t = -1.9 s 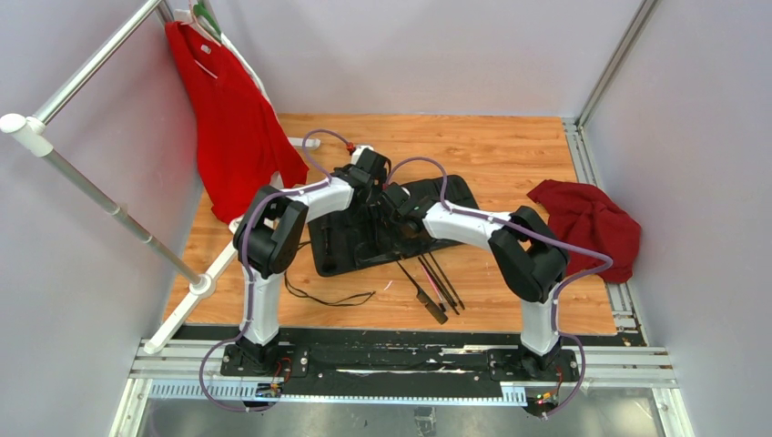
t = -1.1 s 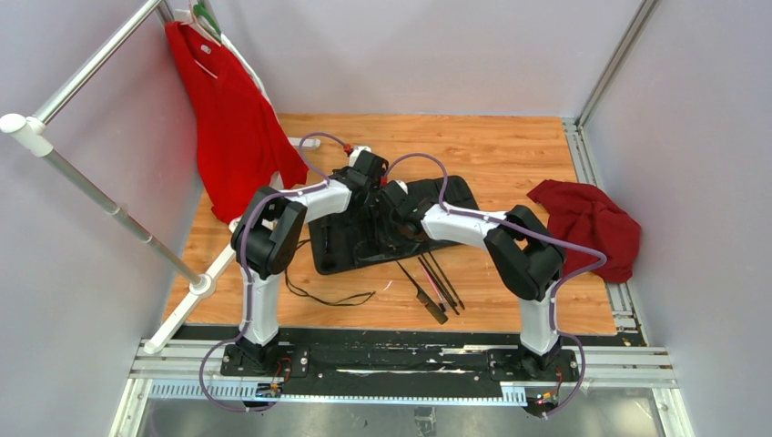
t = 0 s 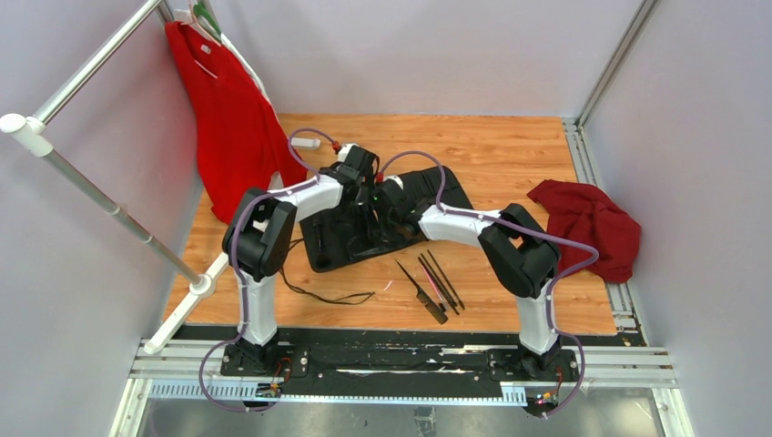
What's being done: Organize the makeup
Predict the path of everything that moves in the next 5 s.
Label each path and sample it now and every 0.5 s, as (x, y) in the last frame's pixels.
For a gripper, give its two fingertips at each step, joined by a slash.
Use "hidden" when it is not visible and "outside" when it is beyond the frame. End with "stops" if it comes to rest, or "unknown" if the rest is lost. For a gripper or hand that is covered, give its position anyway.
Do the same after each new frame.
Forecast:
robot's left gripper: (332, 200)/(363, 197) (324, 193)/(354, 189) (327, 184)/(356, 179) (336, 187)/(365, 183) stops
robot's right gripper: (384, 234)/(385, 234) (384, 234)/(385, 234) (384, 235)/(385, 234) (384, 235)/(385, 234) (383, 233)/(385, 233) (380, 231)/(382, 230) (372, 229)/(384, 226) (379, 222)/(392, 218) (418, 241)/(430, 237) (436, 267)/(449, 263) (445, 278)/(454, 275)

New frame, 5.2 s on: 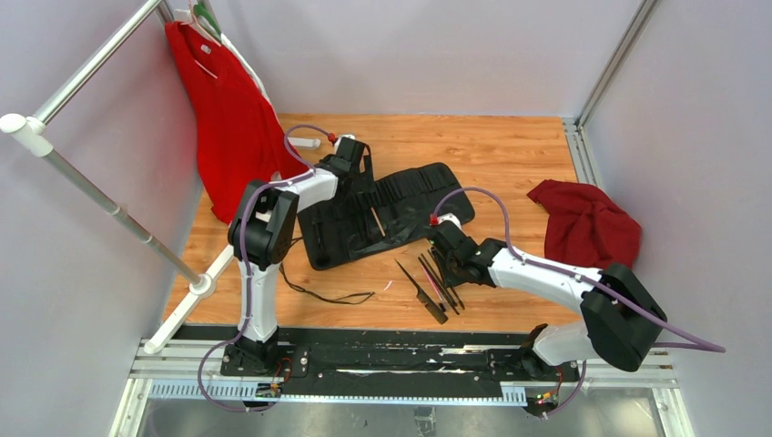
thin black makeup brush: (446, 280) (446, 280) (448, 278) (438, 268) (425, 256) (411, 244) (399, 233) (393, 228) stops
robot's right gripper: (446, 278)/(455, 275) (449, 282)/(457, 279) (452, 283)/(454, 282) (451, 284)/(453, 283) (457, 276)/(457, 276) (426, 238)/(426, 238) (401, 242)/(402, 241) stops

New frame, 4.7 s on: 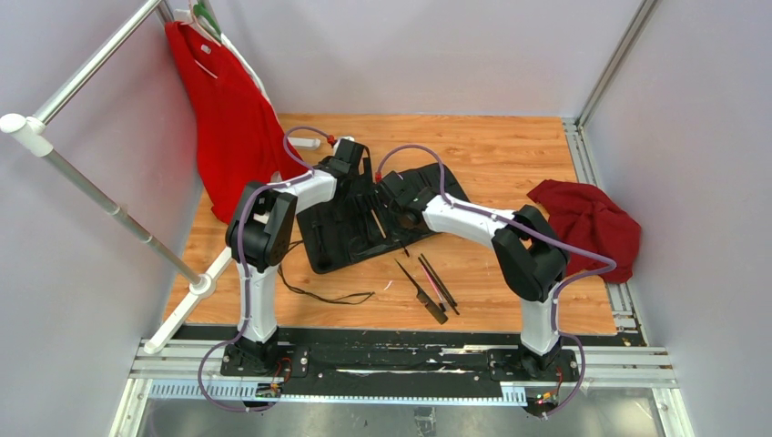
robot's right gripper: (398, 236)/(398, 236) (399, 237)/(399, 237) (398, 234)/(398, 234) (397, 233)/(397, 233) (394, 230)/(394, 230) (390, 233)/(390, 233) (384, 227)/(392, 224) (388, 228)/(398, 224) (396, 240)/(405, 235) stops

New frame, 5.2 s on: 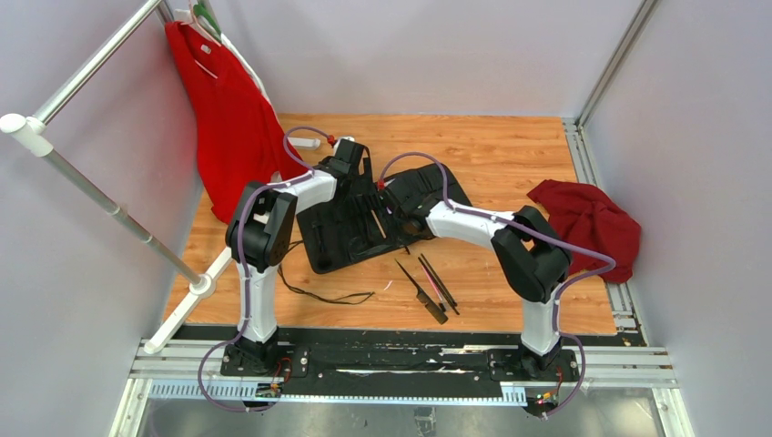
thin black makeup brush: (392, 225) (389, 220) (384, 216) stops
robot's right gripper: (401, 241)/(402, 240) (394, 234)/(395, 233) (388, 230)/(389, 229) (387, 225)/(388, 225) (382, 224)/(391, 220) (398, 216)/(410, 211) (437, 259)/(450, 253) (444, 277)/(457, 272) (443, 284)/(455, 279) stops

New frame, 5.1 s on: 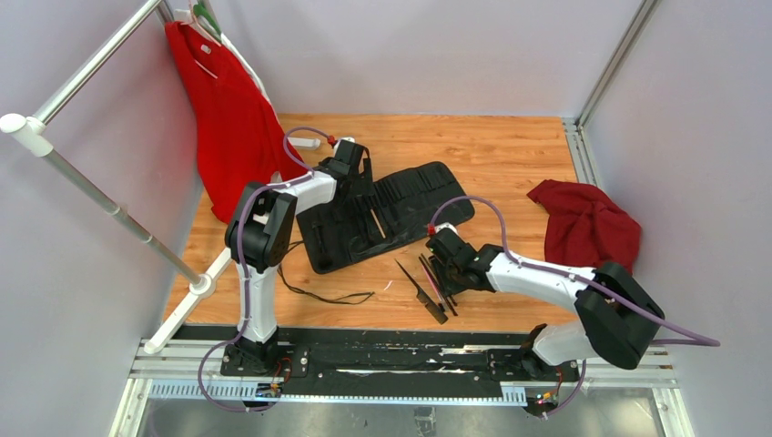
thin black makeup brush: (439, 280) (440, 279) (440, 271) (428, 255) (406, 236) (396, 231) (397, 230) (398, 228) (398, 226) (397, 220) (396, 215)
robot's right gripper: (444, 288)/(454, 284) (443, 284)/(446, 283) (446, 282)/(447, 282) (434, 253)/(435, 252) (407, 240)/(407, 240) (400, 238)/(401, 238) (402, 236)/(402, 236) (403, 235)/(404, 235) (404, 233)/(405, 233) (402, 226)/(403, 226) (403, 226)/(403, 225)

